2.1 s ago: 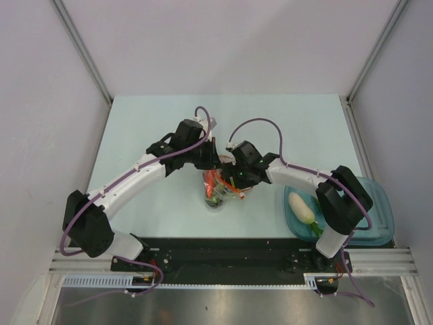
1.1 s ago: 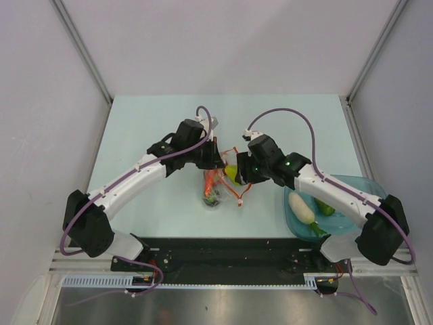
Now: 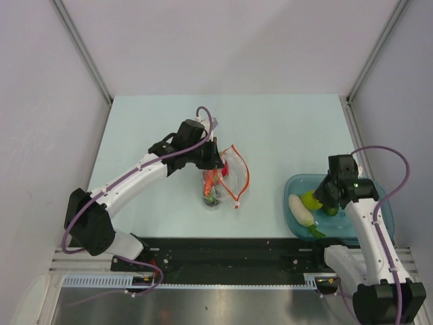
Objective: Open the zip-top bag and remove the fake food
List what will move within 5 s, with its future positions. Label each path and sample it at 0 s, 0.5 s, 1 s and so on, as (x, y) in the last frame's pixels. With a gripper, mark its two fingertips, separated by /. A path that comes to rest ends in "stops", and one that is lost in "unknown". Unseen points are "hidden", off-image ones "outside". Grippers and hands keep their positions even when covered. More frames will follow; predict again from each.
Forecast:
orange carrot: (210, 184) (210, 183) (213, 183) (218, 184) (220, 184) (220, 184) (223, 180) (229, 171) (252, 164) (310, 184) (322, 207)
red dragon fruit: (217, 173) (217, 174) (216, 175) (215, 176) (214, 177) (213, 178) stops
orange and green mango: (329, 207) (339, 200) (340, 197) (340, 197) (340, 197) (340, 197) hidden hidden hidden (340, 197) hidden
robot's right gripper: (315, 197)/(320, 200) (292, 178)/(307, 185) (245, 163)/(251, 165) (230, 169)/(235, 171) (224, 177)/(235, 182) (225, 177)/(232, 180) (224, 173)/(226, 173) (233, 161)/(236, 161) (256, 156)/(260, 155) (320, 180)/(324, 183) (331, 206)/(334, 209)

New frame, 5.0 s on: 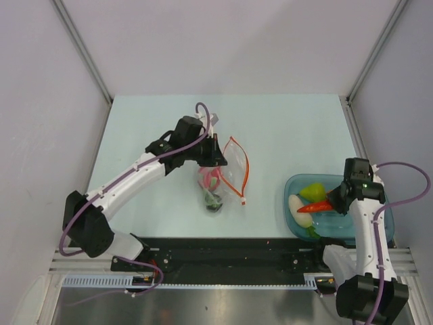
clear zip-top bag with orange zipper: (223, 176) (224, 179) (224, 179) (225, 183) (226, 182) (233, 184) (232, 185) (231, 182) (233, 181) (232, 181) (231, 186)
orange carrot: (321, 206) (332, 219) (342, 227) stops
red dragon fruit: (210, 180) (213, 182) (213, 182) (219, 183) (224, 182) (225, 187) (223, 187) (220, 184) (225, 184) (225, 185) (224, 188)
dark mangosteen with green cap: (213, 204) (212, 204) (212, 205) (212, 205) (212, 205) (224, 210) (226, 210) (228, 206) (234, 206) stops
robot's left gripper: (227, 163)/(227, 163) (225, 168)/(225, 168) (225, 167)/(225, 167) (225, 161)/(225, 161) (229, 162)/(229, 162) (237, 161)/(237, 161) (237, 162)/(237, 162) (235, 166)/(235, 166) (229, 167)/(229, 167) (224, 167)/(224, 167) (226, 172)/(226, 172)
robot's right gripper: (331, 203)/(334, 206) (328, 196)/(340, 215) (272, 173)/(291, 180) (221, 169)/(230, 167) (232, 171)/(238, 171) (229, 180)/(240, 182) (220, 190)/(231, 192) (225, 190)/(228, 190) (231, 187)/(231, 187) (233, 181)/(233, 181) (222, 197)/(227, 197)

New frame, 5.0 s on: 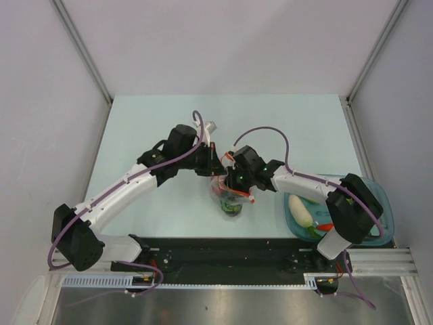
clear zip-top bag with orange zipper: (231, 186) (231, 188) (233, 185) (232, 178) (233, 174) (235, 177) (234, 180) (231, 185) (230, 181) (231, 180) (230, 173)
red dragon fruit: (224, 188) (224, 188) (228, 182) (228, 174) (231, 167) (232, 166) (230, 172) (228, 174) (229, 167) (228, 165) (231, 159)
dark mangosteen with green cap: (231, 208) (231, 209) (234, 208) (230, 202) (229, 198) (226, 198) (222, 207) (228, 215) (236, 207) (240, 205) (230, 189)
robot's left gripper: (226, 172)/(226, 172) (226, 174)/(226, 174) (221, 175)/(221, 175) (218, 170)/(218, 170) (223, 166)/(223, 166) (224, 173)/(224, 173) (219, 167)/(219, 167) (219, 165)/(219, 165) (216, 176)/(216, 176) (218, 176)/(218, 176) (220, 169)/(220, 169)
robot's right gripper: (222, 197)/(226, 197) (220, 201)/(221, 201) (226, 189)/(226, 189) (223, 191)/(223, 191) (224, 182)/(224, 182) (220, 177)/(220, 177) (225, 185)/(225, 185) (228, 193)/(228, 193) (231, 176)/(231, 176) (218, 175)/(218, 175) (222, 175)/(222, 175)

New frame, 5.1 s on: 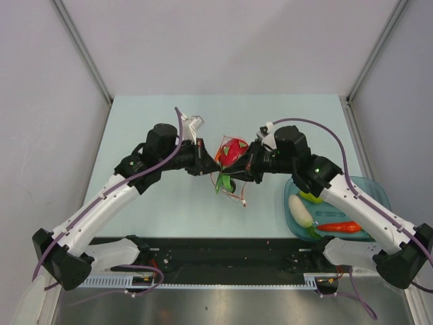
clear zip-top bag with orange zipper: (229, 172) (226, 175) (227, 174) (223, 174) (224, 176) (227, 177) (228, 176) (228, 176) (228, 176) (228, 177) (226, 180)
orange carrot: (342, 227) (342, 227) (342, 227) (342, 227) (348, 229) (354, 230) (356, 230) hidden hidden (356, 230) (356, 230)
red dragon fruit: (231, 158) (228, 186) (228, 166) (308, 161) (315, 204) (319, 222) stops
dark mangosteen with green cap: (229, 186) hidden (223, 192) (221, 193) (221, 194) (222, 194) (223, 194) (222, 194) (221, 194) (220, 195) (217, 197)
white radish with green leaves: (302, 214) (302, 214) (302, 214) (302, 214) (297, 211) (296, 206) stops
robot's left gripper: (220, 167)/(220, 167) (215, 156)/(215, 156) (216, 162)/(216, 162) (213, 163)/(213, 163) (215, 167)/(215, 167) (217, 166)/(217, 166) (219, 165)/(219, 165) (219, 162)/(219, 162) (222, 160)/(222, 160) (223, 161)/(223, 161) (219, 167)/(219, 167)
robot's right gripper: (222, 173)/(222, 173) (224, 202)/(224, 202) (209, 186)/(209, 186) (294, 170)/(294, 170) (321, 203)/(321, 203) (318, 201)/(330, 213) (274, 177)/(287, 182) (228, 164)/(232, 165) (225, 165)/(227, 166) (225, 168)/(227, 169) (221, 185)/(225, 184)

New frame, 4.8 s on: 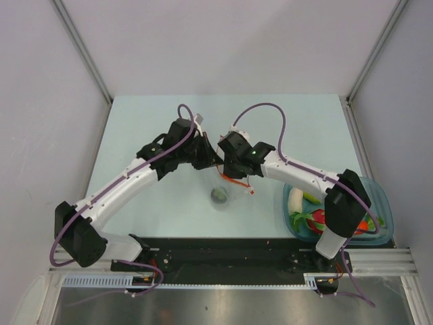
clear zip-top bag with orange zipper: (228, 179) (222, 183) (223, 179) (226, 178) (221, 198) (215, 207) (221, 196) (227, 192) (229, 192) (231, 200) (229, 204)
dark mangosteen with green cap: (219, 196) (212, 198) (214, 201) (221, 204) (223, 220) (219, 229) (224, 221) (224, 218) (222, 218) (225, 224) (226, 227)
robot's left gripper: (222, 162)/(222, 162) (214, 173)/(214, 173) (215, 169)/(215, 169) (237, 154)/(237, 154) (227, 175)/(227, 175) (218, 182)/(218, 182) (216, 177)/(216, 177) (199, 165)/(216, 165) (199, 219)/(199, 219) (215, 224)/(215, 224) (214, 227)/(214, 227)
robot's right gripper: (224, 176)/(227, 176) (215, 191)/(223, 190) (208, 189)/(216, 188) (219, 179)/(229, 179) (219, 207)/(228, 204) (214, 220)/(223, 216) (219, 205)/(233, 202) (222, 201)/(237, 200) (223, 202)/(231, 202) (220, 216)/(229, 215) (215, 218)/(228, 216)

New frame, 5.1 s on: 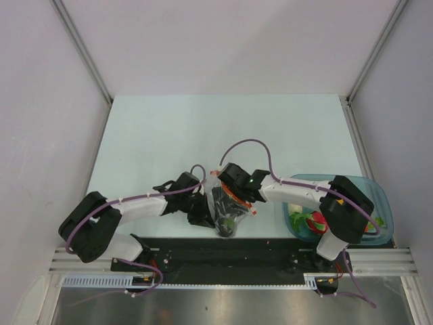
clear zip-top bag with orange zipper: (229, 204) (231, 212) (233, 208) (234, 190) (225, 181) (223, 180) (231, 181) (237, 183) (242, 184) (244, 185) (241, 193)
dark mangosteen with green cap: (226, 227) (233, 231) (233, 224) (228, 194) (226, 190) (225, 192) (233, 189) (232, 184) (232, 183) (235, 190) (232, 177)
robot's left gripper: (215, 226)/(215, 226) (218, 222)/(218, 222) (215, 219)/(215, 219) (202, 200)/(214, 198) (209, 163)/(221, 161) (208, 157)/(221, 151) (212, 153)/(212, 153) (221, 167)/(221, 167) (223, 169)/(223, 169) (219, 175)/(219, 175) (222, 177)/(222, 177)
robot's right gripper: (216, 220)/(230, 218) (222, 229)/(237, 225) (224, 220)/(235, 217) (220, 185)/(231, 185) (217, 182)/(228, 180) (216, 187)/(228, 185) (224, 185)/(236, 182) (225, 175)/(237, 175) (224, 173)/(236, 176) (229, 184)/(240, 184) (220, 171)/(231, 168)

